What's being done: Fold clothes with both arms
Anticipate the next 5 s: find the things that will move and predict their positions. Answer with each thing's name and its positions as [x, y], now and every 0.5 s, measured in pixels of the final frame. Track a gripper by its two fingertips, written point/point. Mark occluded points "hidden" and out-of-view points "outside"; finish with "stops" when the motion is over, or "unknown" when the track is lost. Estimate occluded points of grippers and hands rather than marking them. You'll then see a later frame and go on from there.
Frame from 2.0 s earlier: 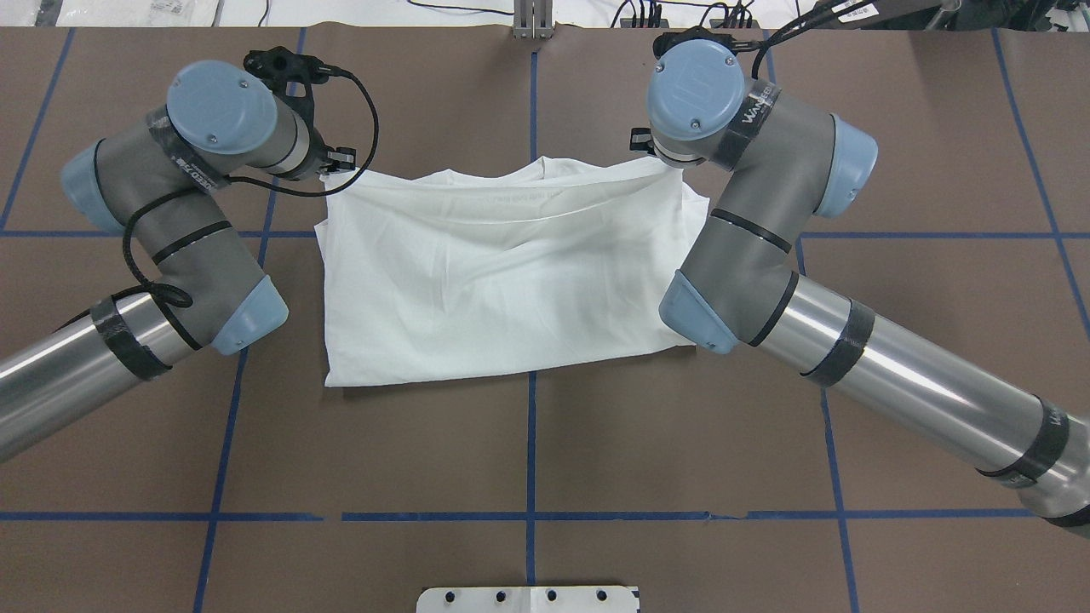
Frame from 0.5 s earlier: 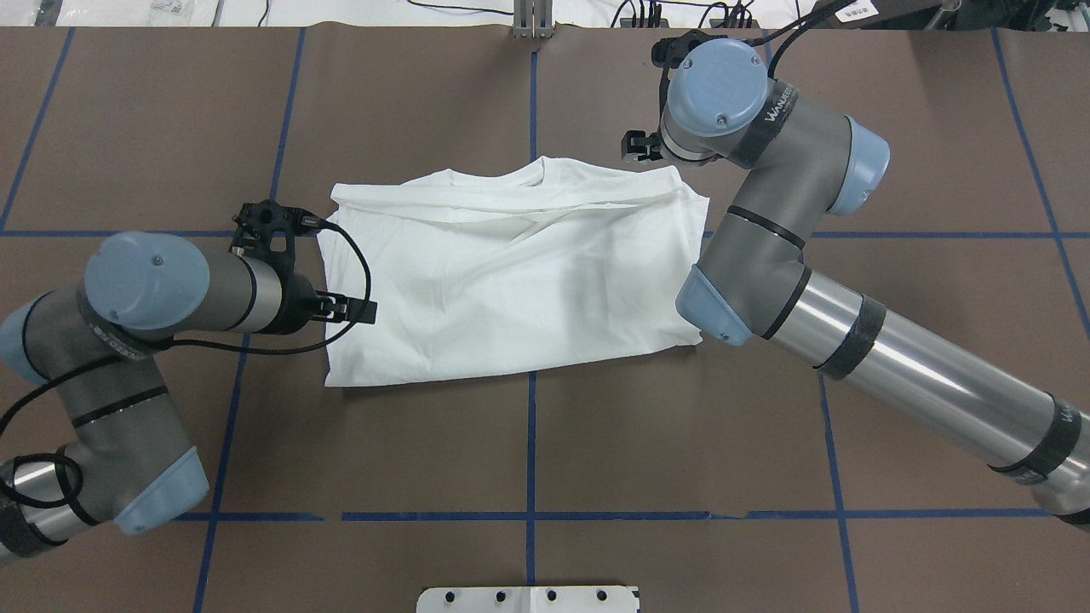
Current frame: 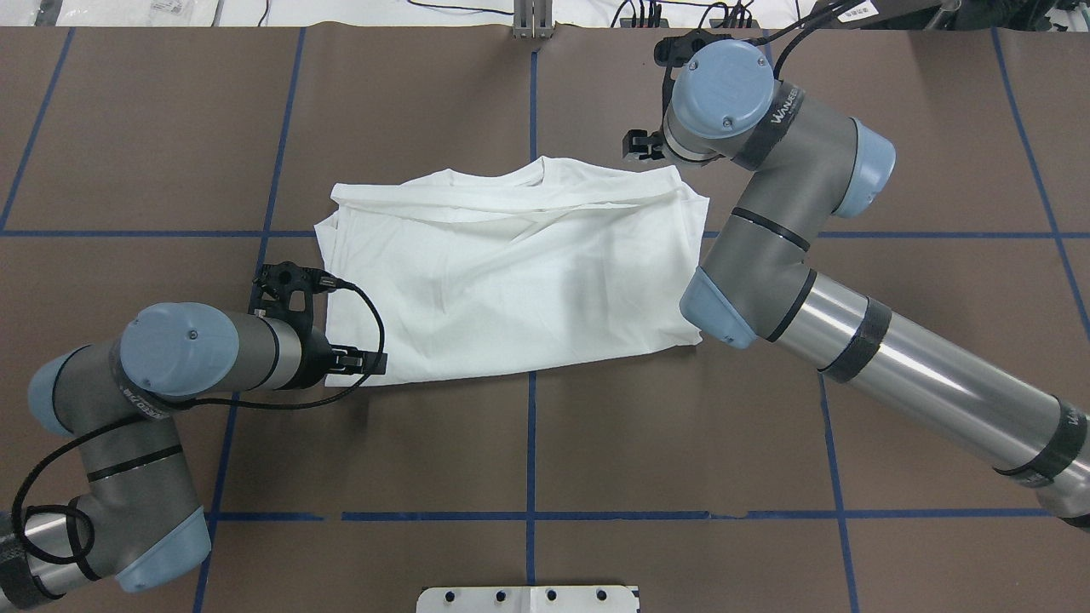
white T-shirt: [506, 274] [506, 274] [468, 265] [426, 254] [401, 243] [395, 230] [388, 218] stops
robot's left gripper: [326, 355]/[383, 362] [347, 367]/[370, 370] [333, 366]/[336, 366] [242, 250]/[245, 251] [251, 119]/[254, 120] [251, 70]/[277, 78] [219, 72]/[277, 90] stops
robot's right gripper: [646, 156]/[710, 153] [647, 157]/[710, 154] [644, 159]/[707, 156] [638, 163]/[702, 161] [631, 165]/[694, 163] [602, 179]/[666, 177] [511, 171]/[571, 180] [470, 180]/[517, 191] [478, 192]/[520, 200] [486, 201]/[519, 207] [499, 203]/[508, 205]

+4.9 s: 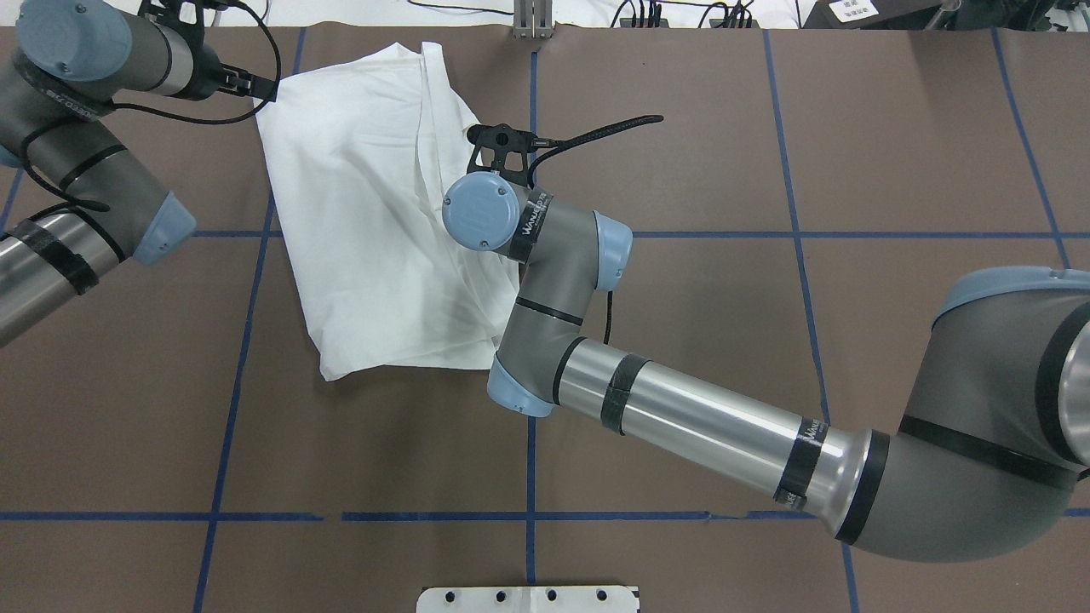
white T-shirt: [388, 218] [400, 222] [464, 247] [510, 273] [513, 274] [513, 274] [513, 274] [513, 274] [513, 274] [518, 276] [528, 281]
robot's right gripper: [497, 204]/[512, 206] [499, 201]/[502, 201] [576, 246]/[578, 246] [620, 287]/[626, 287] [559, 248]/[608, 250] [520, 235]/[573, 236] [539, 253]/[573, 251] [550, 267]/[565, 266] [568, 269]/[568, 268] [635, 274]/[635, 274] [632, 275]/[653, 272]

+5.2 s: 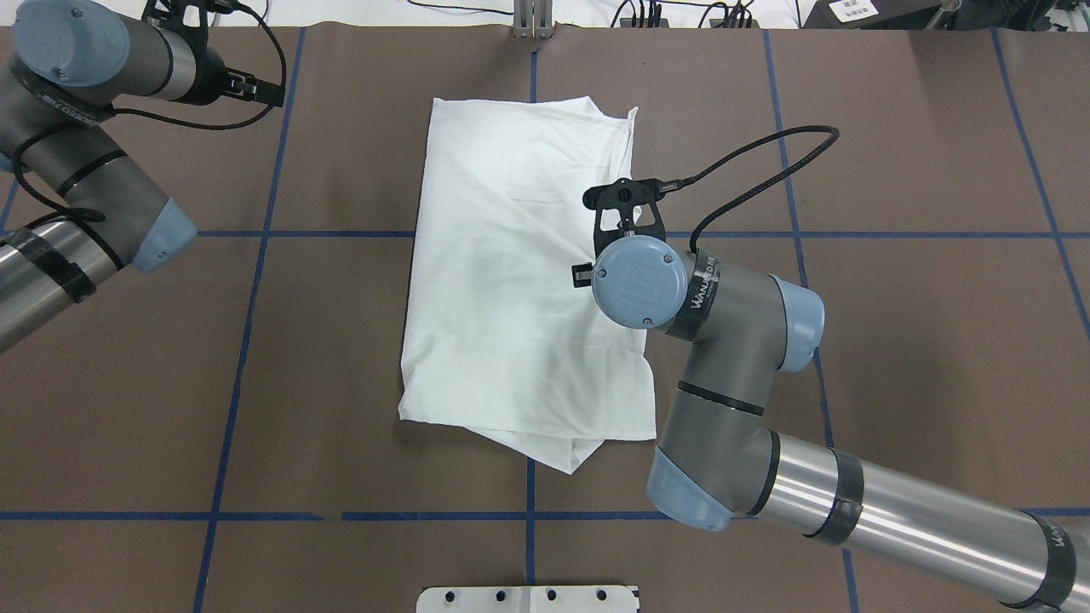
robot's left gripper: [223, 80]/[281, 98] [247, 125]/[304, 134] [328, 254]/[389, 251] [379, 350]/[440, 344] [391, 387]/[451, 383] [397, 396]/[451, 393] [407, 406]/[450, 403] [431, 410]/[438, 409] stops
robot's right gripper: [612, 269]/[648, 264] [588, 287]/[658, 288] [606, 326]/[675, 335] [617, 329]/[686, 338] [617, 330]/[685, 339] [616, 332]/[684, 341] [616, 333]/[684, 342] [613, 338]/[682, 346] [602, 371]/[664, 396] [589, 398]/[636, 435] [581, 416]/[618, 450]

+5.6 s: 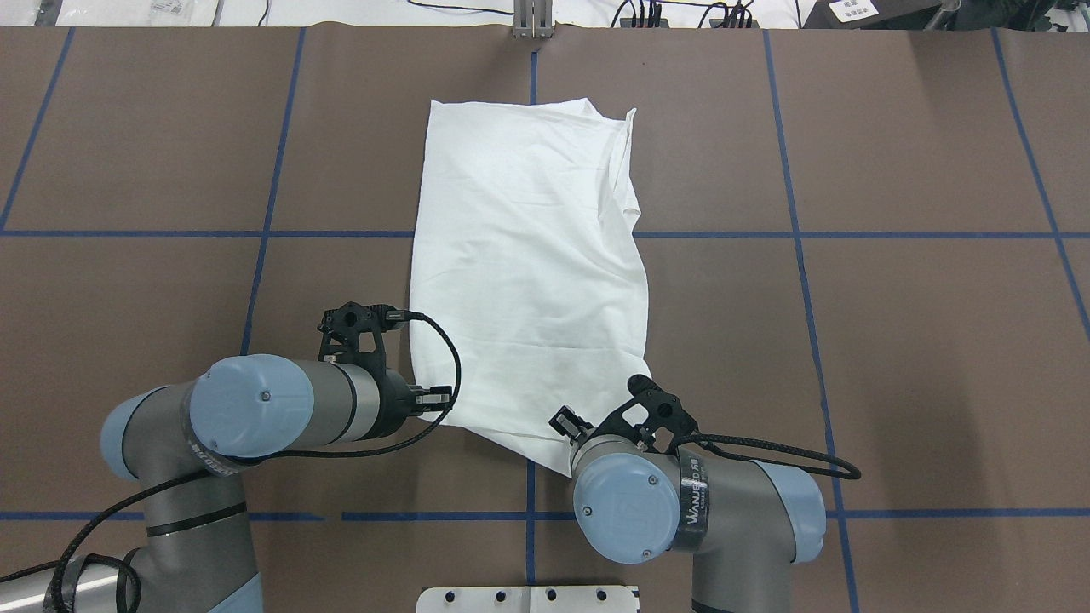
white T-shirt: [528, 281] [528, 281] [528, 281] [528, 281] [526, 285] [513, 305] [501, 326] [492, 327] [487, 304] [482, 281] [469, 257]
robot's left gripper: [435, 400]/[441, 400] [436, 400]/[441, 400] [435, 400]/[441, 400] [435, 400]/[441, 400] [436, 400]/[441, 400] [438, 400]/[444, 400] [421, 421]/[427, 421] [398, 411]/[405, 410] [379, 297]/[386, 297] [392, 221]/[399, 220] [386, 181]/[392, 182]
robot's right gripper: [577, 426]/[613, 459] [574, 426]/[609, 458] [576, 426]/[605, 458] [576, 427]/[601, 455] [588, 439]/[589, 440] [592, 429]/[593, 430] [619, 434]/[620, 435] [599, 414]/[600, 415] [572, 305]/[573, 306] [543, 224]/[544, 224] [522, 207]/[523, 208]

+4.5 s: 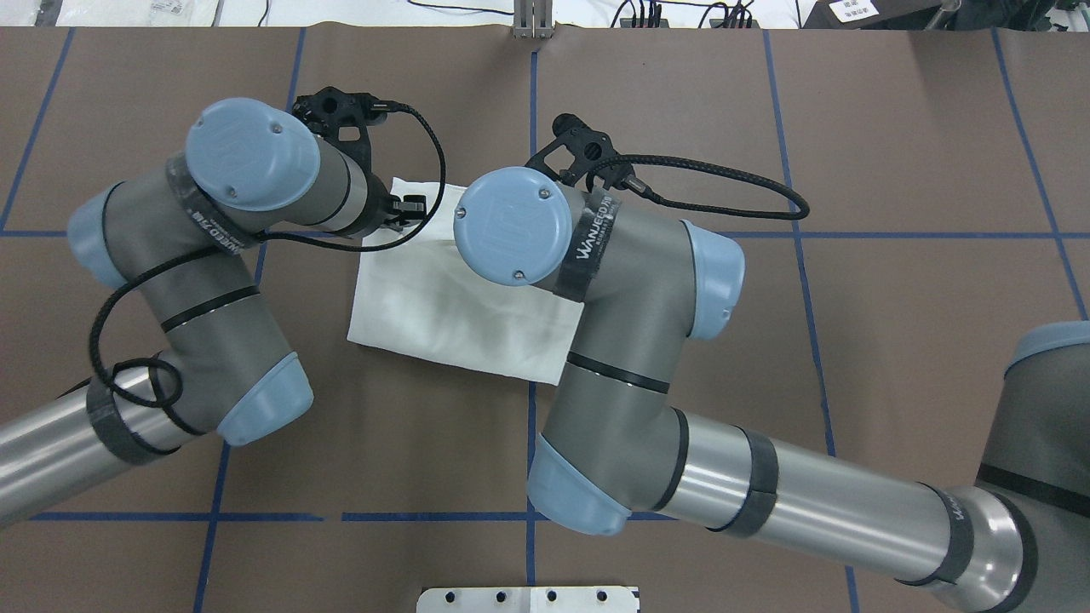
white T-shirt: [482, 281] [469, 257] [467, 253] [466, 250] [465, 249] [465, 249] [465, 249] [465, 249] [491, 268] [512, 280] [525, 283]
robot's left gripper: [392, 221]/[399, 220] [386, 181]/[392, 182] [363, 158]/[394, 163] [310, 138]/[367, 155] stops
robot's right gripper: [543, 224]/[544, 224] [522, 207]/[523, 208] [524, 184]/[551, 200] [504, 191]/[561, 223] [496, 258]/[547, 292] [507, 300]/[556, 335] [512, 313]/[560, 348] [522, 318]/[555, 344] [575, 341]/[577, 343] [616, 346]/[619, 348] [629, 330]/[636, 333]

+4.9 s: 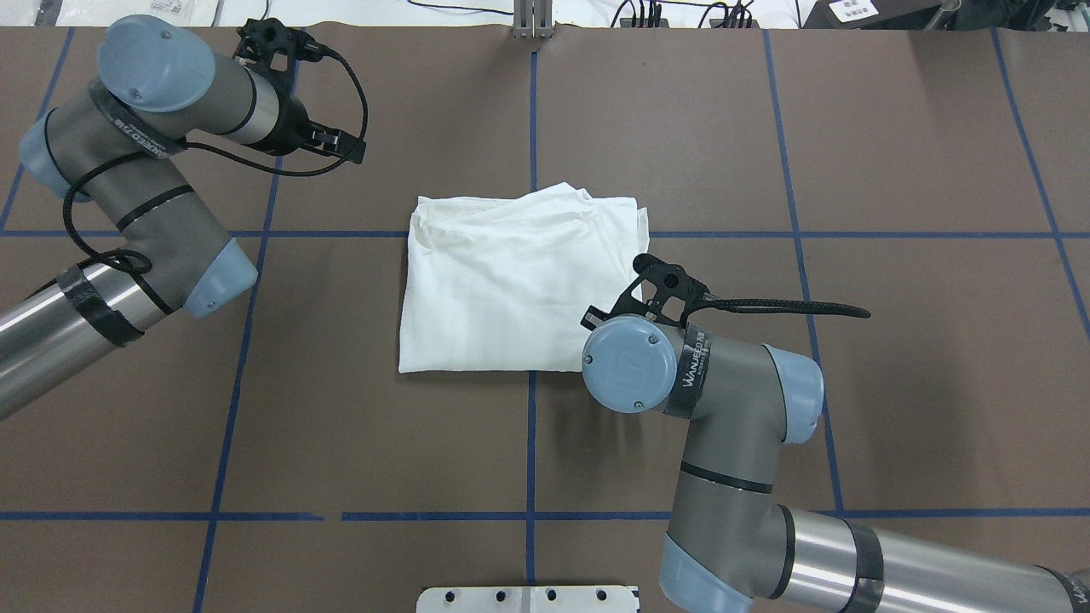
white T-shirt: [525, 283] [525, 283] [525, 283] [525, 283] [522, 278] [515, 273] [509, 267] stops
robot's left gripper: [303, 140]/[360, 157] [332, 166]/[389, 179] [382, 240]/[437, 254] [385, 257]/[440, 271] [377, 200]/[433, 207] [352, 136]/[409, 140] [336, 123]/[396, 131] [183, 104]/[251, 132] outside outside outside
robot's right gripper: [630, 335]/[633, 337] [618, 269]/[672, 287] [647, 212]/[715, 227] [650, 207]/[719, 222] [651, 207]/[720, 222] [651, 208]/[720, 223] [662, 202]/[732, 213] [791, 171]/[863, 168] [1047, 178]/outside outside outside

